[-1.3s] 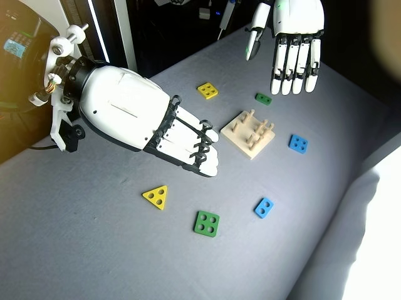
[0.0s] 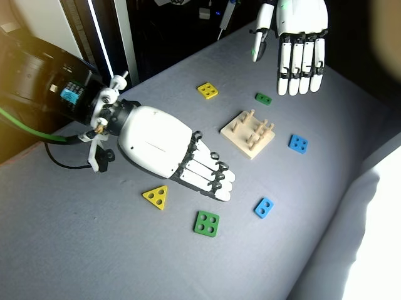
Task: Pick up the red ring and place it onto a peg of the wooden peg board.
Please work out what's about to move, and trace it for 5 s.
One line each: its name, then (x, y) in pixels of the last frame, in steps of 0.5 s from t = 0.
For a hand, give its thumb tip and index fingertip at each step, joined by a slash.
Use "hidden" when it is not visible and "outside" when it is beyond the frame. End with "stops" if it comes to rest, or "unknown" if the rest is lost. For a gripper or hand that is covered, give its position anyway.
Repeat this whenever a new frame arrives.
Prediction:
left robot hand: (188, 153)/(233, 176) (195, 160)/(230, 175) (200, 162)/(223, 169) (203, 160)/(213, 163) (202, 162)/(210, 165) (200, 163)/(209, 166) (205, 159)/(213, 163) (222, 143)/(233, 147) (228, 133)/(240, 136) (234, 123)/(248, 126) (238, 119)/(252, 121)

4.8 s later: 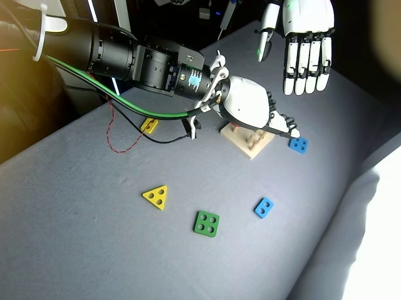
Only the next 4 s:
red ring: (237, 121) hidden hidden hidden hidden hidden (245, 127) hidden hidden
wooden peg board: (248, 134) (248, 134) (248, 134) (246, 133) (244, 132) (248, 131) (257, 129) stops
left robot hand: (238, 118)/(252, 119) (239, 121)/(253, 123) (239, 123)/(253, 126) (237, 121)/(252, 124) (236, 120)/(250, 122) (236, 118)/(261, 116) (237, 118)/(278, 112) (225, 118)/(262, 115) (206, 113)/(238, 112)

